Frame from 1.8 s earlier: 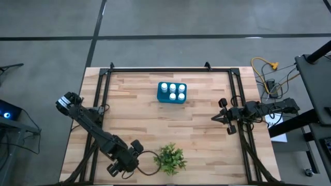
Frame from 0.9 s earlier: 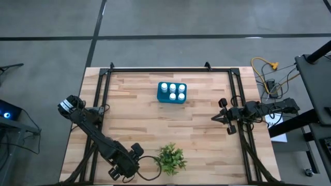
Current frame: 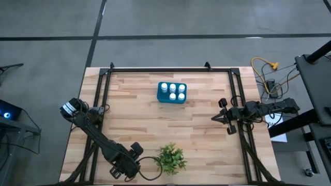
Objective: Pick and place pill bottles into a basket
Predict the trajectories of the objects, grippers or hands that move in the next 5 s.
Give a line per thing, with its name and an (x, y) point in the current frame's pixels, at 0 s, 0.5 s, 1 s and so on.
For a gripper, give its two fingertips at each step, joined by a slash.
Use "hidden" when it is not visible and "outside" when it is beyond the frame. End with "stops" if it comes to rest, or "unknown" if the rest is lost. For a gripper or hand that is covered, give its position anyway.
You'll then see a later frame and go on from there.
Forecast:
white pill bottle: hidden hidden hidden hidden hidden hidden (143, 134) (145, 103) (151, 91) (161, 87) (162, 86)
robot's left gripper: (136, 164)/(130, 170) (136, 164)/(130, 170) (137, 164)/(131, 171) (136, 165)/(131, 170) (135, 165)/(131, 170) (137, 155)/(133, 159) (144, 136)/(141, 141) (141, 98)/(141, 104) (149, 85)/(149, 91) (161, 81)/(160, 86) (162, 81)/(161, 86)

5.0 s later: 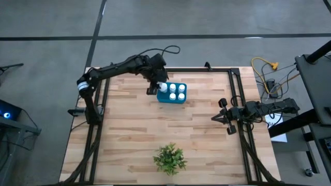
white pill bottle: (162, 86) (163, 90) (164, 93) (164, 95) (165, 95) (165, 96) (165, 96) (165, 95) (164, 92) (166, 90) (168, 88)
robot's left gripper: (162, 81)/(161, 86) (163, 85)/(162, 89) (165, 88)/(164, 92) (166, 90)/(164, 94) (167, 91)/(166, 95) (167, 91)/(166, 95) (166, 92)/(165, 96) (167, 91)/(166, 95) (165, 88)/(165, 92) (165, 83)/(165, 87) (167, 79)/(166, 83)

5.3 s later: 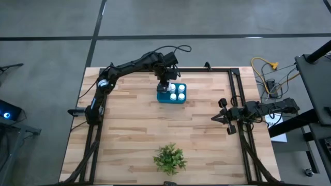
white pill bottle: (169, 87) (168, 89) (167, 92) (166, 94) (165, 95) stops
robot's left gripper: (169, 80)/(168, 85) (168, 83)/(167, 87) (167, 87)/(166, 92) (168, 89)/(167, 93) (167, 93)/(166, 96) (167, 94)/(166, 98) (167, 94)/(166, 98) (167, 92)/(166, 98) (168, 90)/(167, 96) (166, 81)/(164, 88) (157, 84)/(156, 91)

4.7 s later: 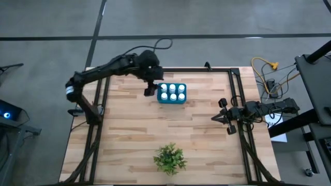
robot's left gripper: (163, 78)/(162, 86) (153, 88)/(152, 92) (144, 101)/(144, 101) (142, 110)/(142, 110) (136, 117)/(136, 117) (132, 116)/(132, 116) (131, 117)/(131, 117) (129, 123)/(129, 123) (129, 125)/(129, 125) (131, 122)/(131, 122) (130, 121)/(130, 121)

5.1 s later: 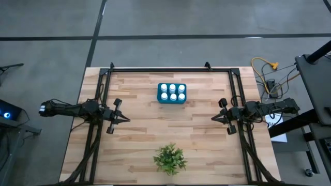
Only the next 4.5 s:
robot's left gripper: (130, 121)/(130, 121) (130, 117)/(130, 117) (131, 117)/(131, 117) (131, 115)/(131, 115) (132, 111)/(132, 111) stops

